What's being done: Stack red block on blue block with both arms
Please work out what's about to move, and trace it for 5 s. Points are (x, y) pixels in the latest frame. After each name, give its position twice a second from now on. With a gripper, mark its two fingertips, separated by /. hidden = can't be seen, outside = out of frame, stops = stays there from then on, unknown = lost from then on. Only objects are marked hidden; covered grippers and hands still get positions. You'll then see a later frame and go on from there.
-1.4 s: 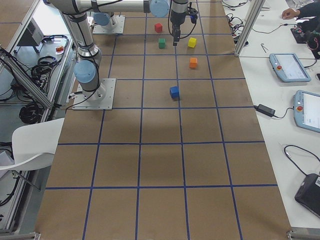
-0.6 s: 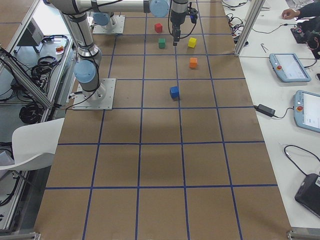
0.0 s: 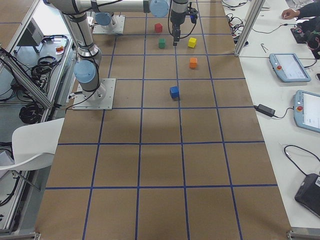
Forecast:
red block: (158, 28) (158, 28) (158, 28) (159, 28) (159, 29) (160, 29) (165, 32) (171, 38) (176, 44) (176, 47) (177, 50)
robot's left gripper: (162, 9)/(163, 15) (155, 18)/(158, 24) (154, 22)/(157, 27) (154, 23)/(157, 28) (156, 24)/(159, 29) (158, 25)/(160, 29) (164, 27)/(164, 30) (173, 34)/(172, 38) (178, 46)/(177, 50) (177, 46)/(176, 51) (179, 35)/(178, 42)

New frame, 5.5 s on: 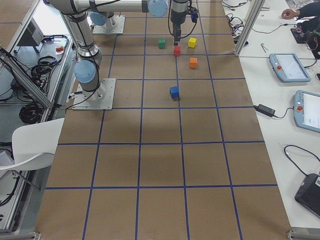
robot's left gripper: (180, 12)/(177, 19) outside/(174, 4) outside/(176, 2) outside/(174, 3) stops
robot's right gripper: (175, 35)/(176, 45) (175, 36)/(176, 46) (180, 40)/(181, 50) (187, 40)/(187, 49) (185, 39)/(184, 48) (182, 41)/(182, 49) (181, 44)/(180, 52) (180, 45)/(179, 53) (178, 48)/(177, 53) (180, 46)/(179, 50) (186, 43)/(185, 48)

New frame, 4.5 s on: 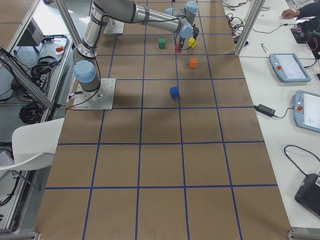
red block: (178, 49) (180, 53) (182, 57) (181, 65) (179, 75) (178, 82) (176, 83) (175, 85) stops
robot's right gripper: (180, 45)/(179, 50) (187, 43)/(186, 48) (187, 51)/(187, 57) (182, 63)/(184, 70) (180, 74)/(183, 81) (178, 79)/(180, 85) (175, 83)/(177, 89) (175, 83)/(177, 89) (175, 83)/(177, 89) (175, 83)/(177, 90) (176, 81)/(179, 89)

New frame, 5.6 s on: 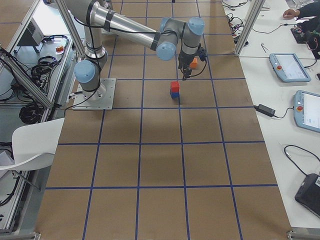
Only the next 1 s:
robot's right gripper: (180, 67)/(184, 78) (177, 47)/(180, 57) (175, 38)/(177, 48)

